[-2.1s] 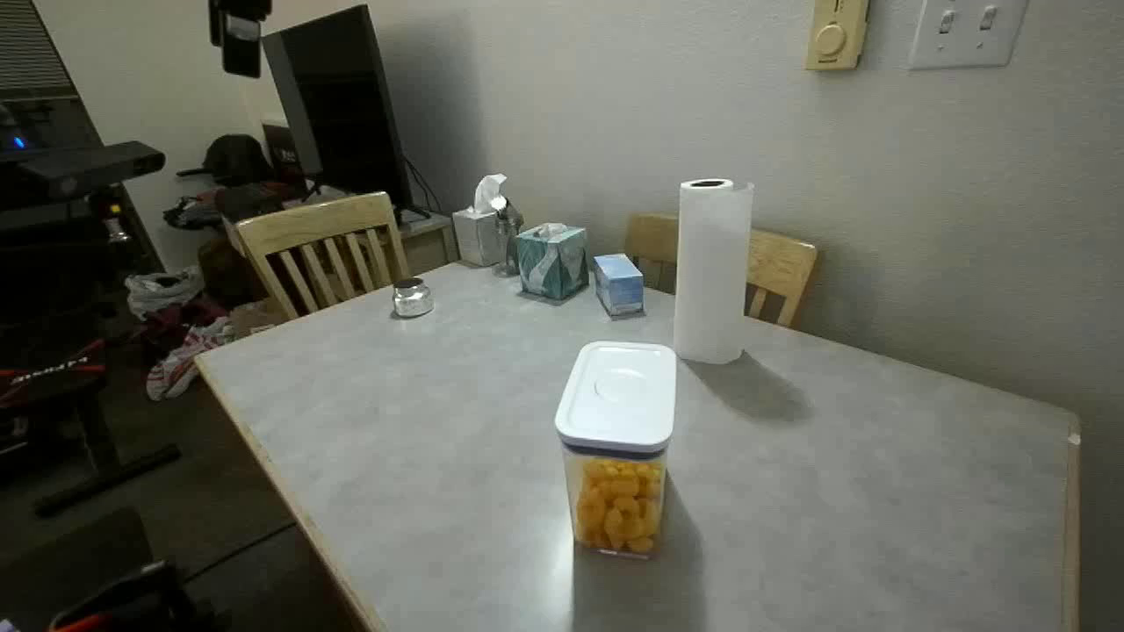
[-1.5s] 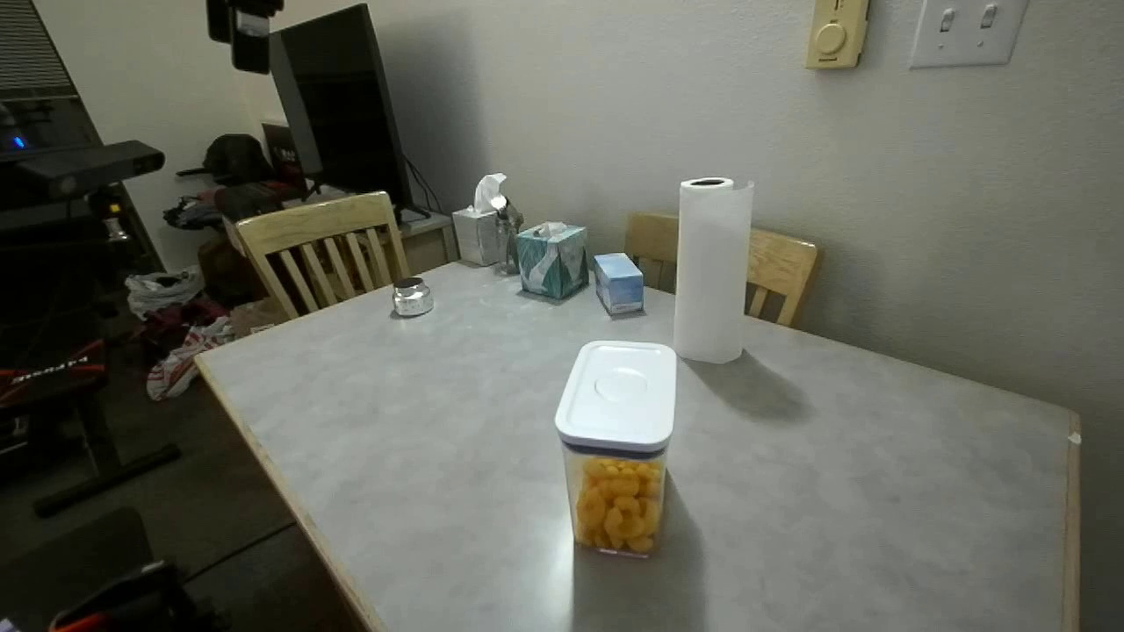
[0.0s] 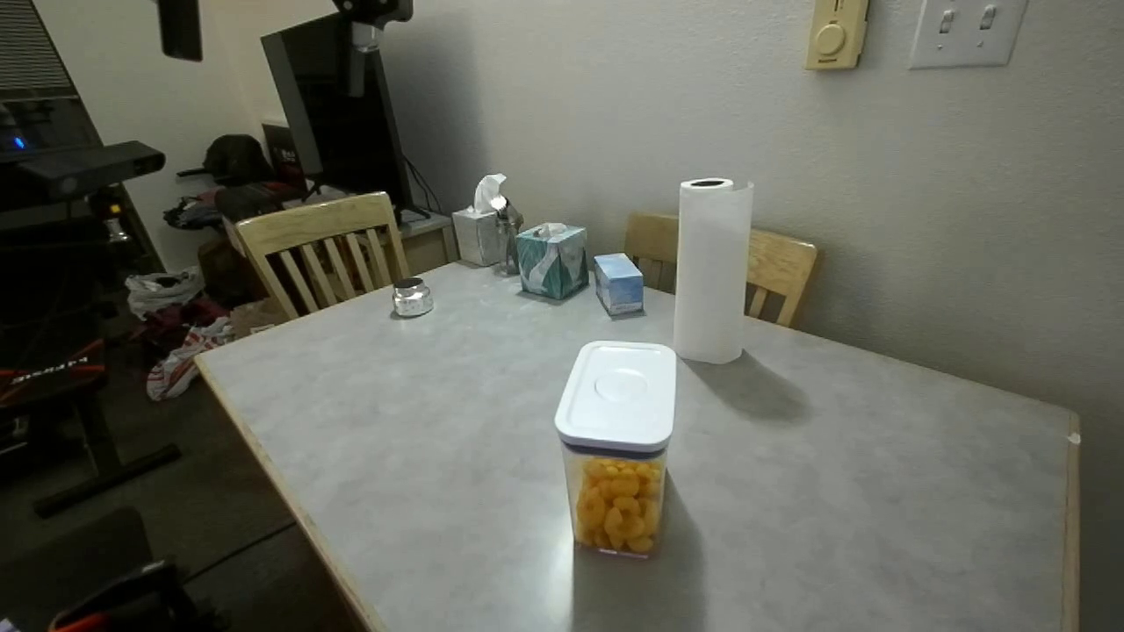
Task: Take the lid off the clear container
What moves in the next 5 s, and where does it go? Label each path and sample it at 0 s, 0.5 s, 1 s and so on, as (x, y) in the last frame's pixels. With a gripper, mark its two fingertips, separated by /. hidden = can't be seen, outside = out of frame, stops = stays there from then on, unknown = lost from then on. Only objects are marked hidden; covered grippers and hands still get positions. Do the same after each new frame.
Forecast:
gripper: (349, 90)/(193, 58) (395, 119)/(248, 96) (533, 177)/(406, 180) (619, 229)/(503, 235) (632, 251)/(517, 250) (647, 273)/(537, 275) (655, 308)/(596, 312) (633, 337)/(627, 337) (623, 378)/(622, 378) (616, 374)/(615, 374) (622, 386)/(621, 386)

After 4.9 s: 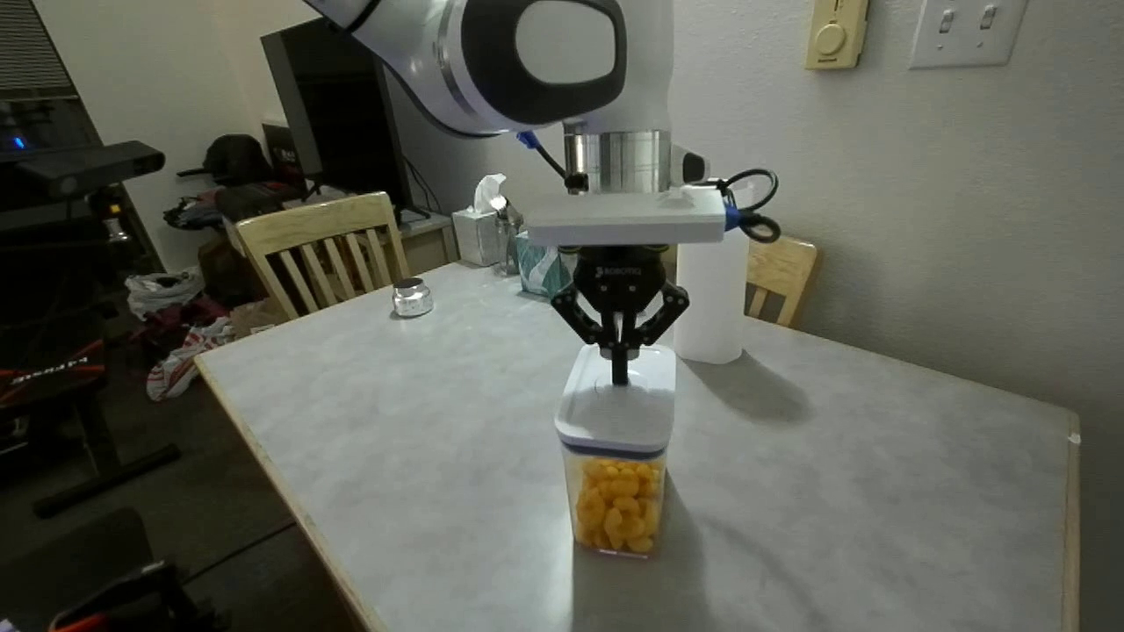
white container lid: (618, 397) (622, 398) (625, 391) (625, 391) (625, 391) (625, 391) (625, 392) (621, 393) (594, 362) (562, 322) (535, 322)
gripper: (622, 381)/(621, 381) (626, 380)/(625, 380) (630, 301)/(629, 301) (638, 330)/(628, 331) (654, 375)/(596, 376) (669, 378)/(580, 375) (663, 382)/(583, 375) (647, 388)/(598, 383) (653, 350)/(603, 347) (595, 282)/(548, 277) (557, 319)/(515, 311)

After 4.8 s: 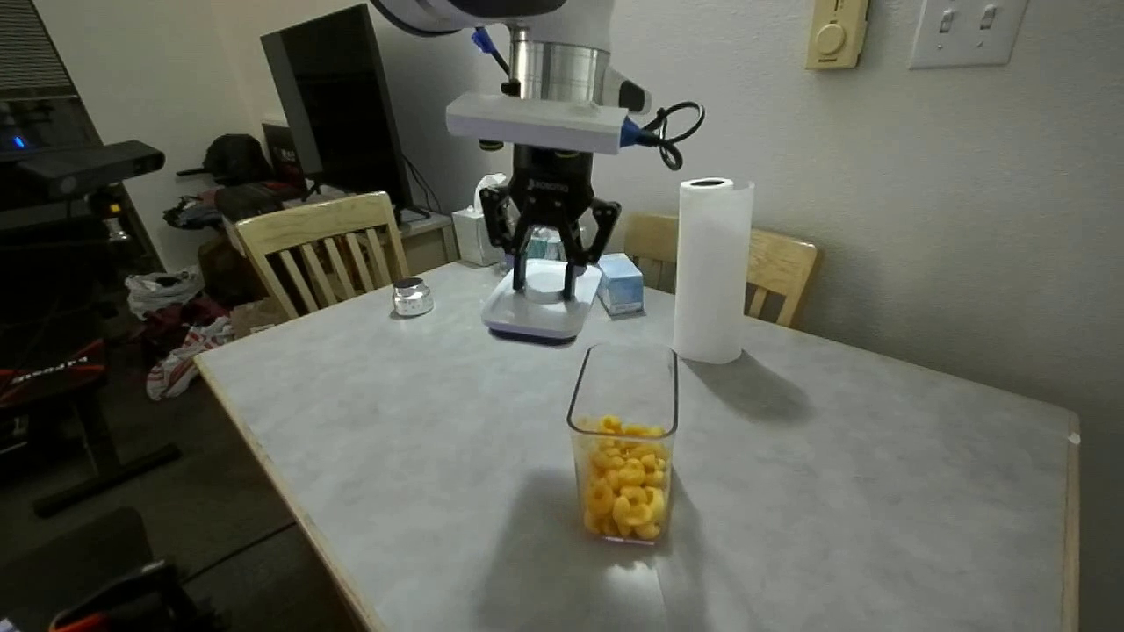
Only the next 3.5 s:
white container lid: (543, 298) (525, 357) (528, 392) (533, 409) stops
gripper: (568, 297)/(524, 289) (546, 355)/(506, 349) (542, 397)/(505, 393) (551, 408)/(515, 404) (552, 386)/(519, 382) (558, 382)/(508, 375) (564, 372)/(504, 365) (541, 306)/(466, 293)

